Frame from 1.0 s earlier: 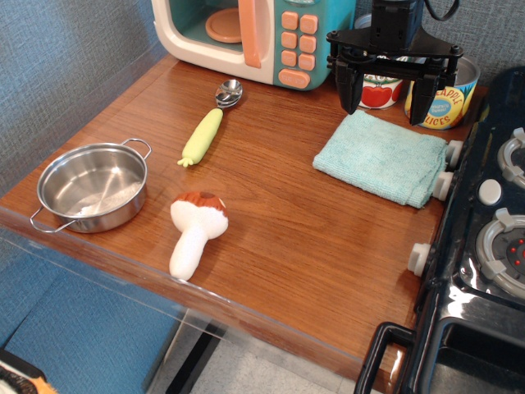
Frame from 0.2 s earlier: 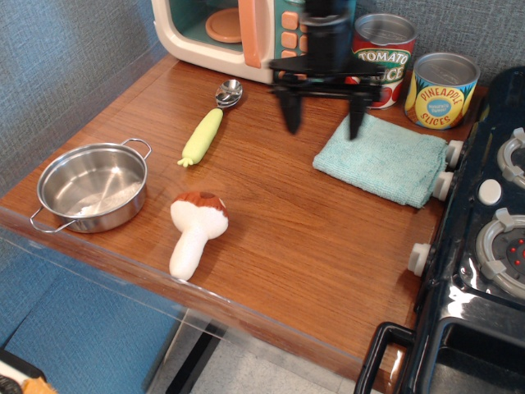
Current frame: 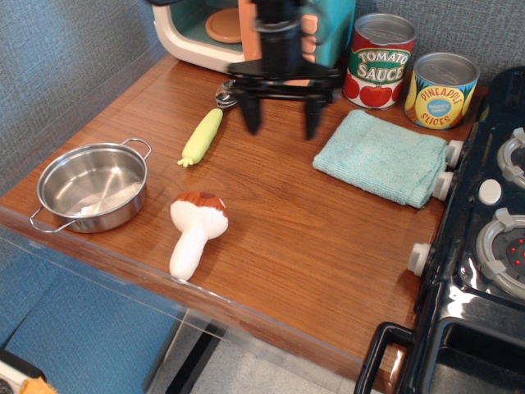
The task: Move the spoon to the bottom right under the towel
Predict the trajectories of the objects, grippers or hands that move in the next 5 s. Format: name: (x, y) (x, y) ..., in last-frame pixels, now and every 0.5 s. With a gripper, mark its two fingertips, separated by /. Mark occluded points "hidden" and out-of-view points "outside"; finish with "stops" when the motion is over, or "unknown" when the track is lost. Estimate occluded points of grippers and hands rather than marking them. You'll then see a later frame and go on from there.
spoon with yellow-green handle: (211, 123) (211, 123) (211, 123) (211, 123) (210, 125) (271, 126) (331, 127) (339, 194) (335, 242) (324, 257) (322, 262)
black robot gripper: (253, 134)/(310, 139) (204, 123)/(255, 129) (179, 128)/(229, 135) (186, 136)/(223, 141) (194, 137)/(219, 142) (253, 140)/(283, 143) (313, 142)/(348, 144) (321, 209)/(357, 215) (318, 258)/(353, 265) (306, 273)/(340, 281) (298, 261)/(363, 270)

